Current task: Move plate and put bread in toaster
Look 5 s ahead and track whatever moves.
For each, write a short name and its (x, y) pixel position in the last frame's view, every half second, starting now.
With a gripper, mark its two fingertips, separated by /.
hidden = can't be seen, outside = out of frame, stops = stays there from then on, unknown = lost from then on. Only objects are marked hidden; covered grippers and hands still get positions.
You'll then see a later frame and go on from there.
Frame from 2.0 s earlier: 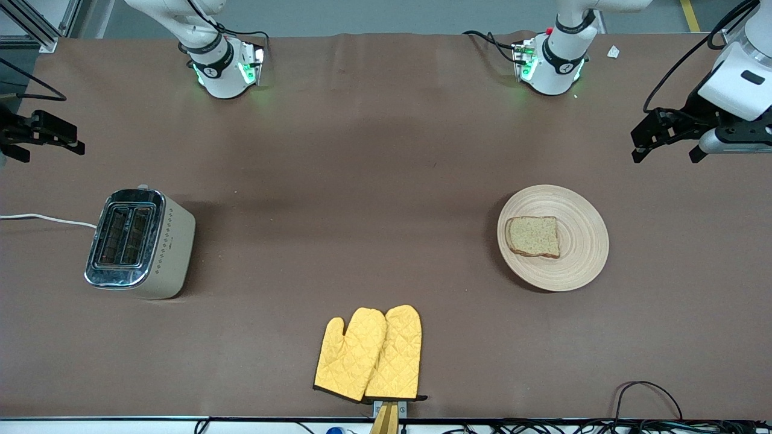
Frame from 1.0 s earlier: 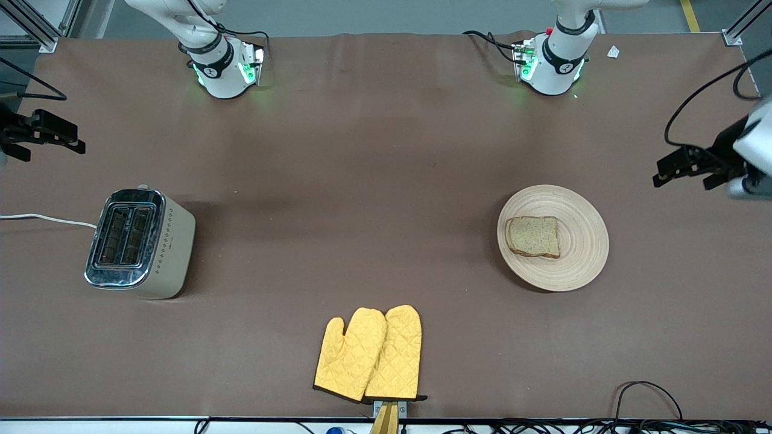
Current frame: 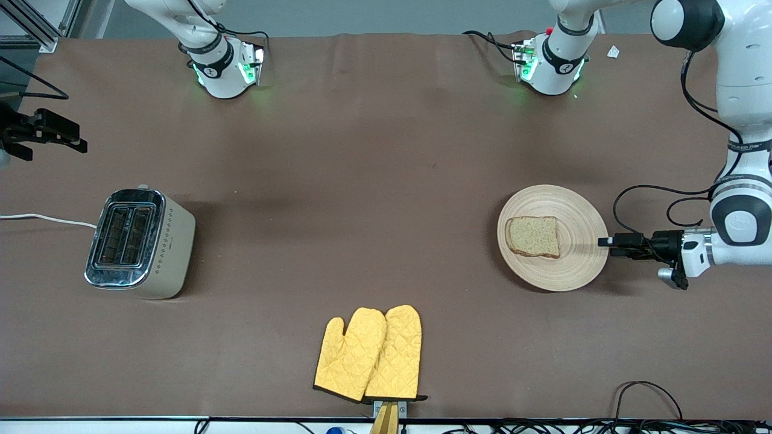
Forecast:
round wooden plate: (552, 237) (552, 237) (543, 239) (493, 244) (377, 245) (316, 226) stops
slice of bread: (533, 236) (533, 236) (522, 237) (474, 240) (358, 245) (300, 226) stops
robot's left gripper: (598, 243)/(610, 252) (586, 246)/(592, 253) (585, 250)/(587, 251) (536, 266)/(537, 267) (405, 261)/(407, 261) (346, 240)/(348, 241) (341, 241)/(349, 246) (408, 267)/(427, 278) (512, 269)/(533, 285) (595, 256)/(633, 276) (655, 221)/(706, 227)
robot's right gripper: (34, 155)/(84, 148) (34, 155)/(84, 148) (34, 155)/(84, 148) (34, 155)/(85, 148) (35, 155)/(85, 148) (70, 162)/(117, 153) (151, 192)/(188, 192) (215, 210)/(248, 212) (258, 218)/(288, 221) (258, 215)/(287, 219) (269, 210)/(293, 216)

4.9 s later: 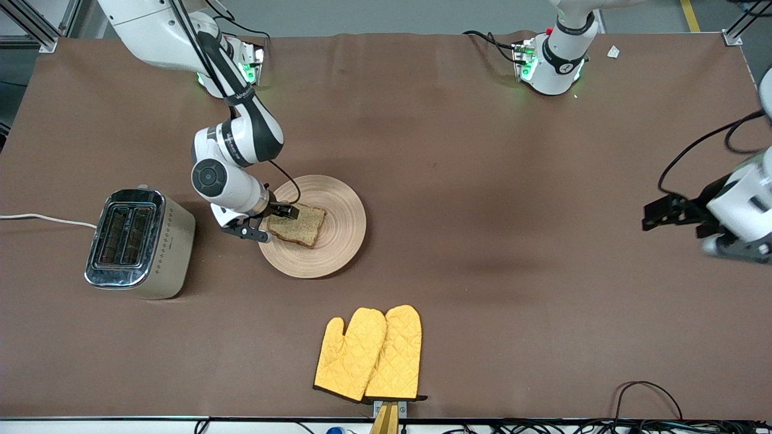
slice of bread: (297, 223) (299, 224) (299, 224) (298, 224) (254, 218) (201, 210) (148, 202) (110, 216) (86, 234) (107, 237) (116, 233)
robot's left gripper: (647, 225)/(697, 232) (687, 190)/(742, 194) (662, 173)/(718, 180) (635, 162)/(691, 171) (639, 164)/(694, 172) (650, 166)/(706, 173) stops
robot's right gripper: (269, 210)/(293, 216) (271, 211)/(290, 215) (275, 213)/(287, 215) (280, 214)/(282, 215) (275, 209)/(277, 209) (220, 196)/(222, 196) (143, 182)/(145, 182) (93, 202)/(96, 203) (74, 215)/(77, 216) (94, 218)/(96, 219) (103, 211)/(105, 211)

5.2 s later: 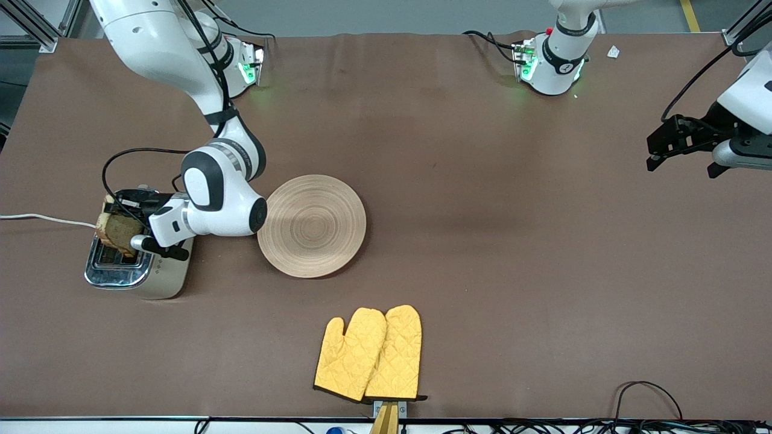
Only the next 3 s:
slice of bread: (119, 230) (125, 236) (129, 239) stops
robot's right gripper: (105, 208)/(107, 209) (107, 207)/(112, 208) (93, 204)/(125, 216) (128, 197)/(169, 214) (100, 179)/(141, 198) (40, 144)/(83, 153) (34, 141)/(78, 145)

